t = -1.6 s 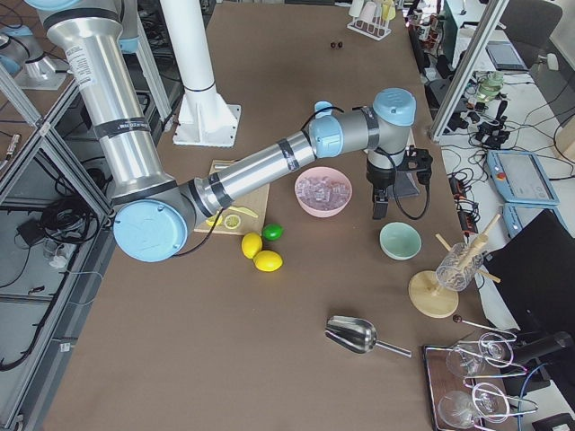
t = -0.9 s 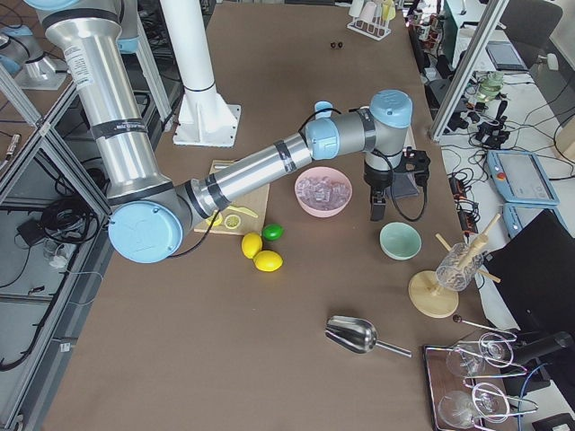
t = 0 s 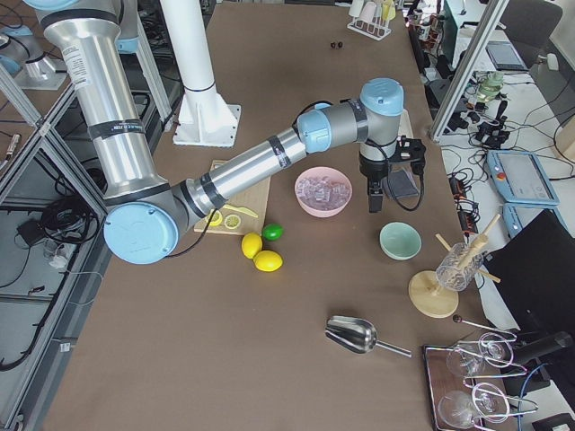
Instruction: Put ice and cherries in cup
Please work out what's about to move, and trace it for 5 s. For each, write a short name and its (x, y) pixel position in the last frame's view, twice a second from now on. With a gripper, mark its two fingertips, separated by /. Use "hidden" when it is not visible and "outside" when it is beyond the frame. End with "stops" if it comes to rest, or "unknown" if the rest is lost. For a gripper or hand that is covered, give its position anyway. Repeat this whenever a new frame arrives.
robot's right gripper: (371, 185)/(373, 211) (366, 176)/(370, 202) (354, 160)/(362, 182) (339, 156)/(348, 176) (327, 166)/(336, 182) (323, 176)/(332, 192) (320, 179)/(329, 194) (318, 179)/(327, 194) (319, 186)/(328, 200) (321, 186)/(327, 196) (323, 186)/(328, 195)

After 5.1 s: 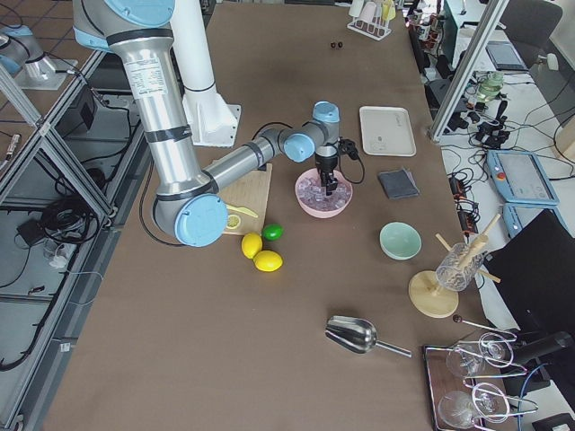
clear ice cube: (329, 193) (335, 183) (341, 174) (346, 162) (344, 137) (341, 113) (336, 95) (331, 98) (329, 101) hidden hidden
robot's right gripper: (324, 186)/(329, 194) (331, 186)/(333, 190) (338, 179)/(340, 183) (347, 153)/(349, 158) (352, 115)/(354, 119) (345, 97)/(347, 101) (334, 91)/(336, 95) (326, 95)/(329, 98) (323, 93)/(329, 103) (328, 86)/(336, 102) (347, 97)/(354, 114)

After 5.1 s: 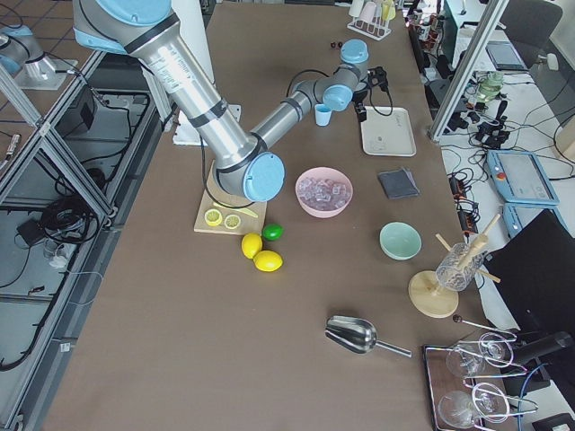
robot's right gripper: (353, 102)/(360, 120) (358, 131)/(363, 149) (342, 163)/(346, 182) (327, 182)/(330, 201) (322, 185)/(324, 198) (318, 187)/(321, 200) (317, 189)/(320, 200) (317, 184)/(320, 197) (317, 186)/(321, 201) stops

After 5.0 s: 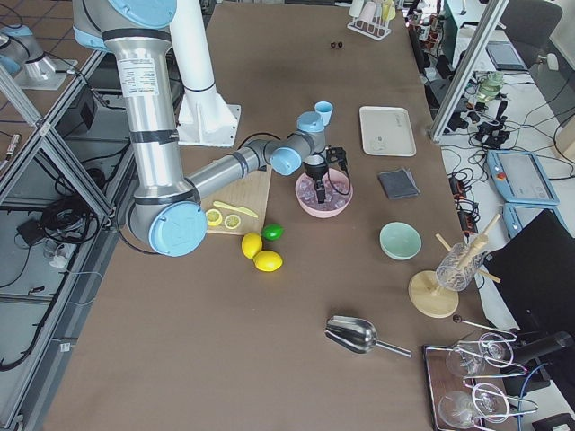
clear ice cube: (321, 201) (325, 195) (330, 189) (336, 178) (350, 139) (360, 104) (352, 99) (339, 102) (330, 106) (327, 108) hidden
robot's right gripper: (317, 187)/(321, 202) (318, 192)/(321, 202) (321, 189)/(324, 199) (335, 169)/(337, 179) (350, 122)/(353, 131) (357, 96)/(362, 104) (348, 92)/(353, 100) (334, 94)/(339, 101) (324, 99)/(329, 107) (322, 100)/(327, 107) (322, 90)/(331, 104)

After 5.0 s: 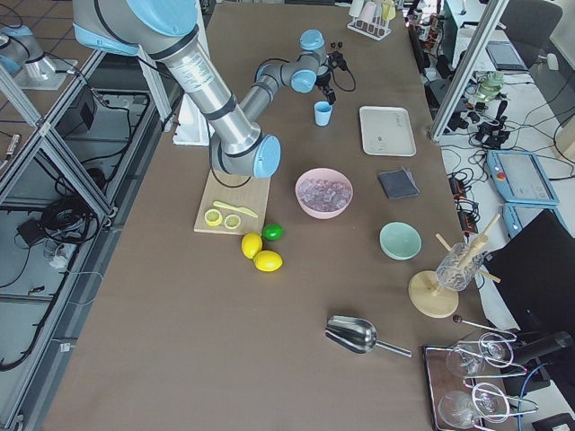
dark red cherry: (340, 45) (340, 45) (340, 45) (340, 45) (340, 45) (340, 45) (340, 45) (340, 45) (342, 42) (352, 33) (356, 33)
dark red cherry: (332, 45) (332, 45) (332, 45) (332, 45) (332, 45) (332, 45) (332, 45) (332, 45) (335, 43) (345, 38) (349, 42)
robot's left gripper: outside outside (354, 1)/(352, 7) (353, 11)/(352, 17) (347, 17)/(347, 24) (342, 29)/(341, 37) (338, 38)/(336, 46) (336, 41)/(335, 49) (337, 45)/(336, 48) (347, 37)/(346, 40) (358, 20)/(358, 22)
robot's right gripper: (322, 90)/(331, 104) (343, 93)/(353, 109) (372, 119)/(381, 139) (393, 145)/(400, 167) (385, 164)/(392, 188) (375, 173)/(383, 197) (374, 174)/(382, 197) (373, 175)/(382, 199) (374, 174)/(382, 198) stops

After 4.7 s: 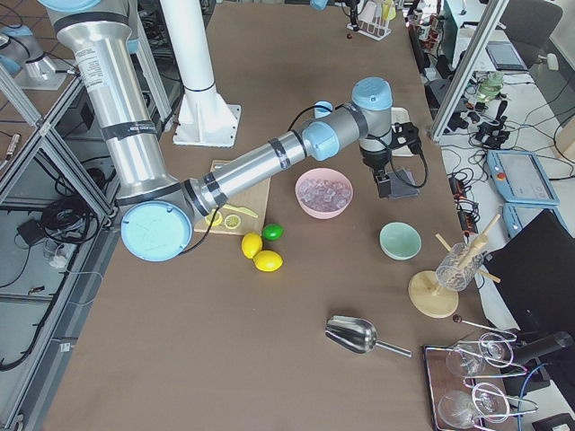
dark red cherry: (356, 29) (355, 36) (355, 44) (348, 59) (333, 84) hidden hidden hidden hidden hidden hidden
dark red cherry: (349, 36) (349, 46) (349, 55) (342, 71) (328, 95) hidden hidden hidden hidden hidden hidden
robot's left gripper: (353, 30)/(352, 32) (360, 16)/(361, 17) (359, 32)/(359, 32) (345, 67)/(345, 68) (329, 89)/(328, 90) (328, 96)/(327, 98) (330, 90)/(327, 94) (344, 61)/(341, 66) (351, 27)/(350, 32) (348, 3)/(349, 9) outside
robot's right gripper: (374, 172)/(383, 196) (371, 169)/(380, 192) (371, 167)/(380, 191) (370, 172)/(379, 195) (369, 174)/(377, 198) (367, 178)/(375, 202) (368, 179)/(375, 202) (368, 179)/(375, 202) (371, 185)/(377, 209) (369, 197)/(374, 222) (369, 198)/(374, 223)

